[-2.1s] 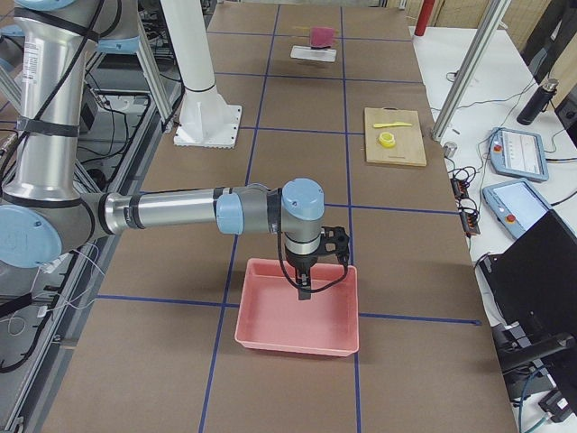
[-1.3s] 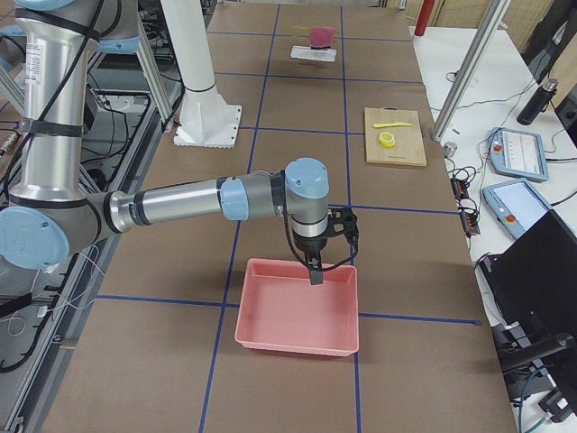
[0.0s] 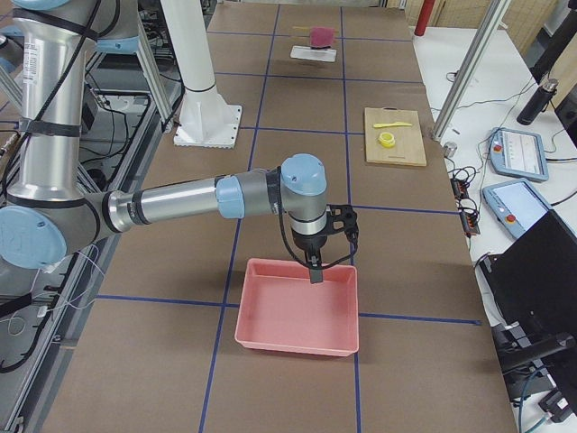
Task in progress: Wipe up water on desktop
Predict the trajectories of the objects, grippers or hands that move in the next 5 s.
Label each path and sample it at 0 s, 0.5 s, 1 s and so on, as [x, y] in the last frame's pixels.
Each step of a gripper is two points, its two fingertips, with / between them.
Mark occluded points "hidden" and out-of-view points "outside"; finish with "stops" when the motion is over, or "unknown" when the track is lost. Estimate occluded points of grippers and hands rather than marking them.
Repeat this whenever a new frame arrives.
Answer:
pink and grey cloth: [322, 37] [322, 37] [322, 37] [323, 36] [325, 33] [329, 29] [338, 25] [349, 28] [347, 51] [339, 68] [330, 84]
robot's left gripper: outside/[342, 3] [334, 20]/[331, 26] [329, 28]/[327, 32] [328, 31]/[327, 33] [328, 32]/[328, 32] [327, 29]/[327, 29] [344, 16]/[344, 16] [353, 18]/[354, 18] [352, 41]/[352, 41] [344, 65]/[344, 65] [336, 74]/[336, 74]
robot's right gripper: [311, 250]/[316, 280] [310, 251]/[316, 281] [310, 252]/[315, 282] [310, 252]/[315, 282] [310, 252]/[315, 282] [311, 251]/[316, 281] [315, 240]/[322, 269] [322, 213]/[334, 240] [327, 183]/[340, 207] [328, 152]/[344, 170] [325, 132]/[342, 145]

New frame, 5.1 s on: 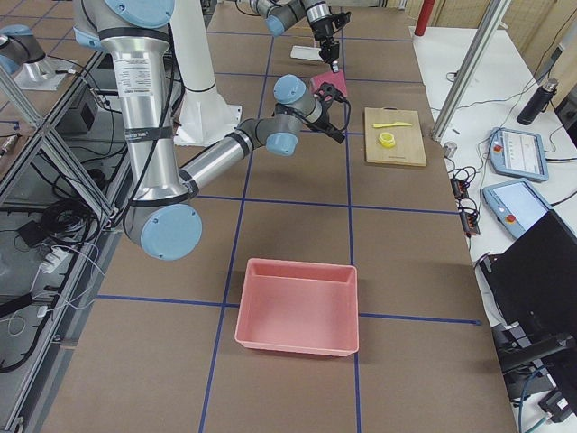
pink and grey cloth: [329, 86] [325, 88] [322, 90] [325, 91] [328, 91] [329, 92] [329, 92] [329, 94] [326, 107] [323, 120] [326, 134]
robot's left gripper: [335, 75]/[335, 75] [330, 78]/[331, 78] [326, 80]/[326, 80] [325, 81]/[325, 80] [332, 79]/[332, 79] [335, 77]/[335, 77] [333, 81]/[334, 80] [333, 81]/[333, 81] [333, 83]/[336, 80] [332, 80]/[342, 72] [338, 73]/[342, 74]
robot's right gripper: [325, 129]/[341, 141] [316, 117]/[332, 127] [311, 111]/[327, 120] [309, 109]/[325, 118] [306, 107]/[322, 117] [306, 107]/[321, 117] [310, 111]/[319, 117] [315, 116]/[315, 116] [315, 114]/[315, 114] [315, 111]/[315, 111] [323, 115]/[323, 115]

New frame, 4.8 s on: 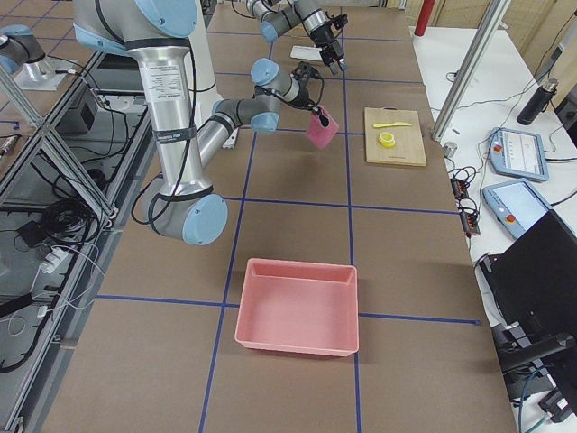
pink and grey cloth: [322, 128] [331, 143] [337, 157] [335, 170] [332, 183] [313, 174] [305, 154] [303, 147] [299, 157] [295, 167] [290, 182]
robot's left gripper: [335, 76]/[343, 72] [340, 58]/[340, 67] [350, 20]/[345, 35] outside outside outside outside outside outside outside outside
robot's right gripper: [318, 112]/[318, 112] [330, 122]/[330, 122] [337, 138]/[338, 138] [338, 152]/[338, 153] [324, 171]/[325, 171] [299, 163]/[300, 164] [293, 132]/[293, 132] [296, 120]/[295, 120] [286, 142]/[286, 142] [278, 166]/[278, 167] [274, 188]/[274, 189]

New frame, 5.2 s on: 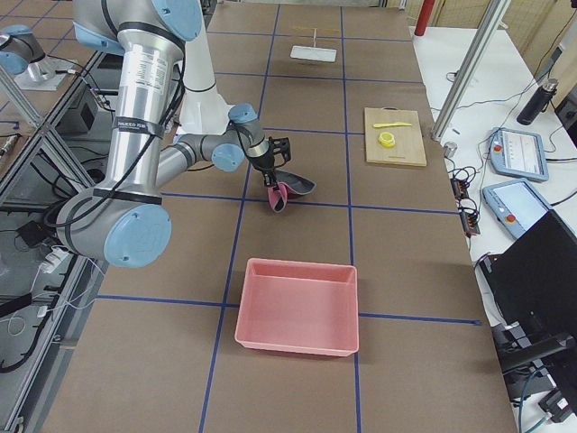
pink and grey cloth: [288, 188] [293, 165] [297, 142] [297, 151] [294, 170] [292, 190] [305, 204] [321, 225] [321, 246] [299, 267] [278, 289]
robot's right gripper: [277, 189]/[277, 189] [294, 158]/[294, 159] [300, 128]/[300, 129] [296, 140]/[296, 140] [285, 176]/[285, 176] [281, 198]/[281, 198] [304, 169]/[304, 169] [325, 190]/[325, 190] [311, 246]/[311, 247] [264, 270]/[264, 271] [254, 274]/[254, 274]

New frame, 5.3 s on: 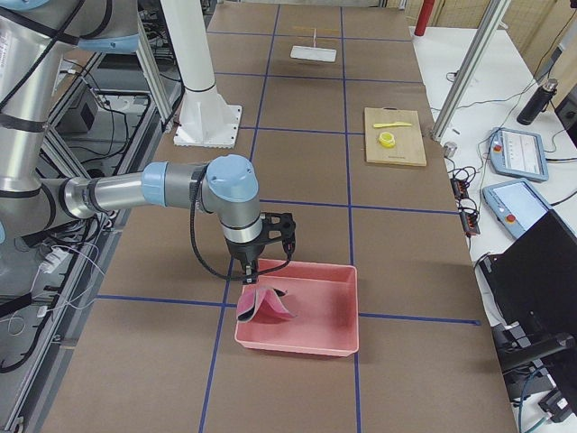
pink and grey cloth: [262, 304] [266, 310] [270, 315] stops
robot's right gripper: [255, 276]/[255, 279] [260, 271]/[260, 293] [260, 276]/[261, 309] [271, 280]/[272, 314] [283, 273]/[284, 305] [283, 271]/[284, 302] [283, 271]/[284, 302] [283, 270]/[285, 300] stops

